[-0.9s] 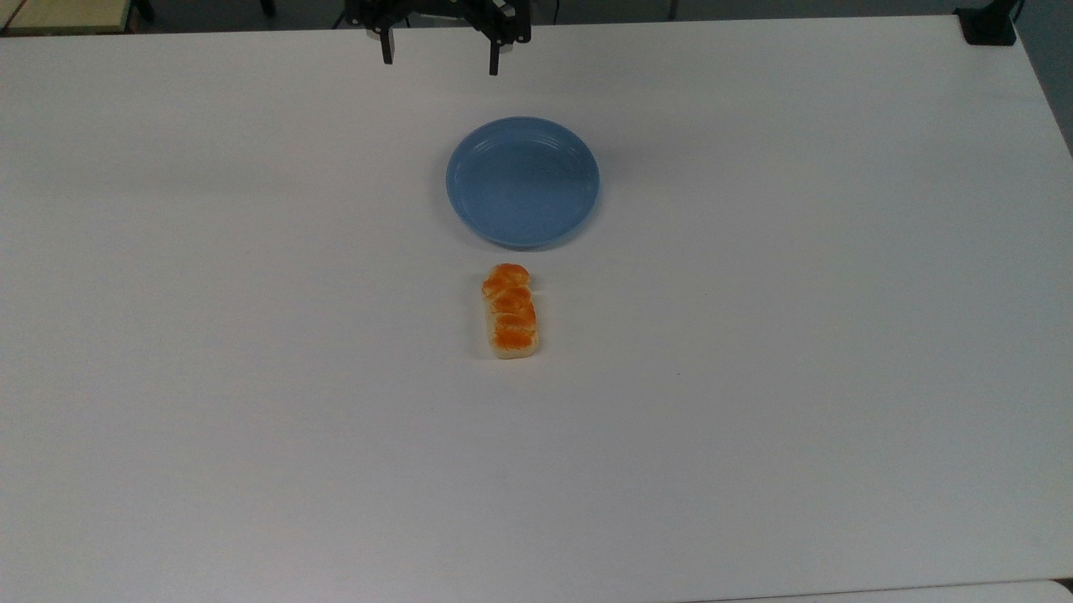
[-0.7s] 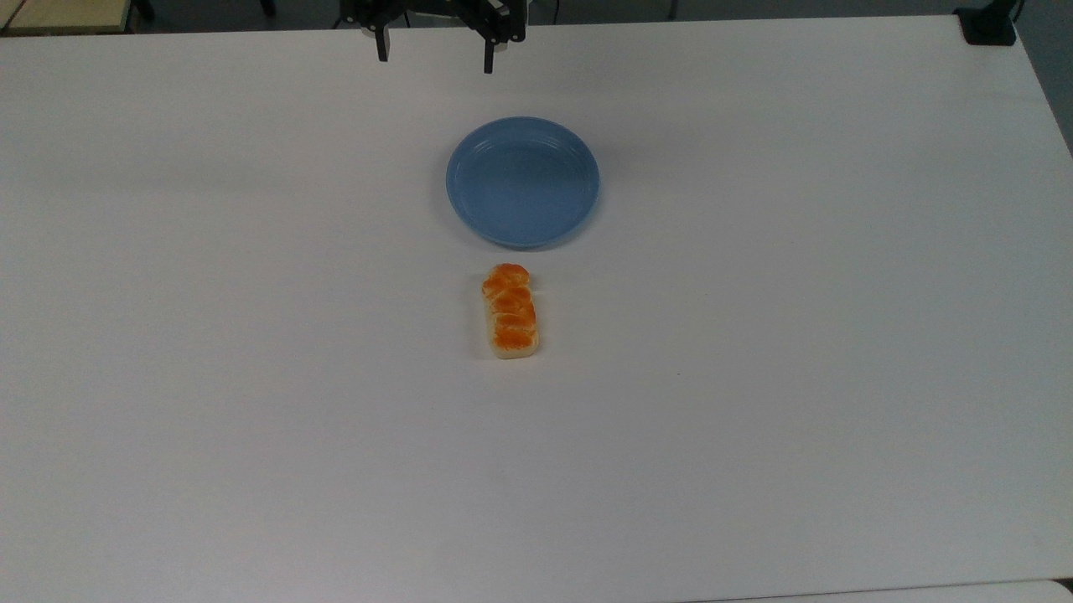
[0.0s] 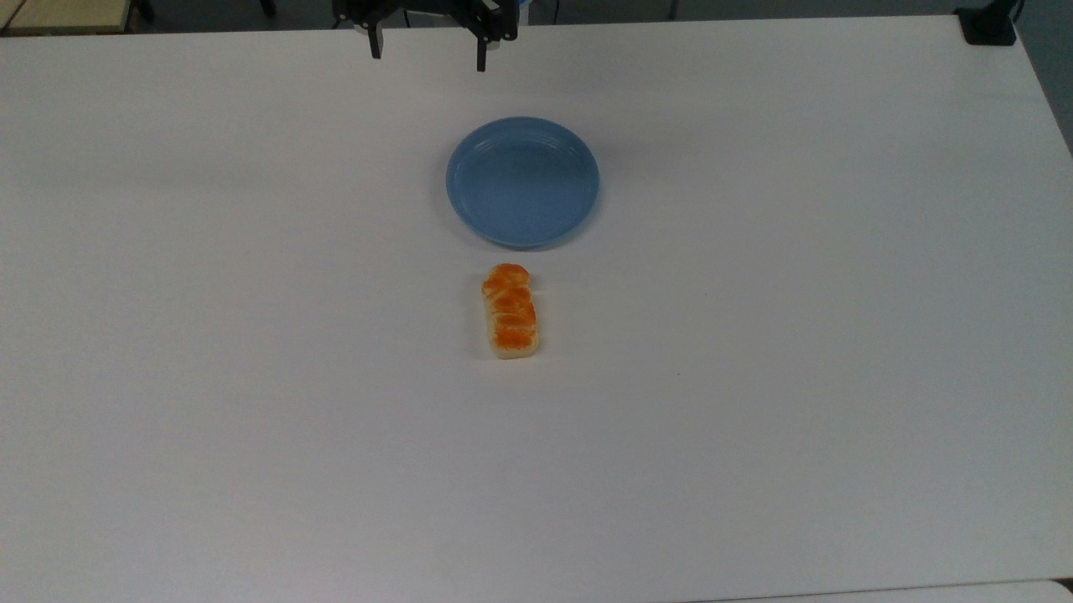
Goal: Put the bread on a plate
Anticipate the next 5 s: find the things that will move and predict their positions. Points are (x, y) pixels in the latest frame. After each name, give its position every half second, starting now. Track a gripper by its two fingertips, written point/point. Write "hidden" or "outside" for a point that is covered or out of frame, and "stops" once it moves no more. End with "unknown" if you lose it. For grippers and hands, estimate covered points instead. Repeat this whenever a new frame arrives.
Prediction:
golden bread roll: (511, 310) (511, 310) (511, 310) (511, 310) (517, 310) (520, 299) (522, 231) (532, 186) stops
gripper: (383, 54)/(476, 65) (397, 95)/(486, 104) (428, 188)/(511, 192) (461, 272)/(537, 272) (481, 310)/(550, 308) (508, 324)/(539, 324) (501, 227)/(533, 226) (526, 195)/(556, 195) (519, 193)/(561, 193) (501, 179)/(570, 182) (473, 125)/(555, 132)

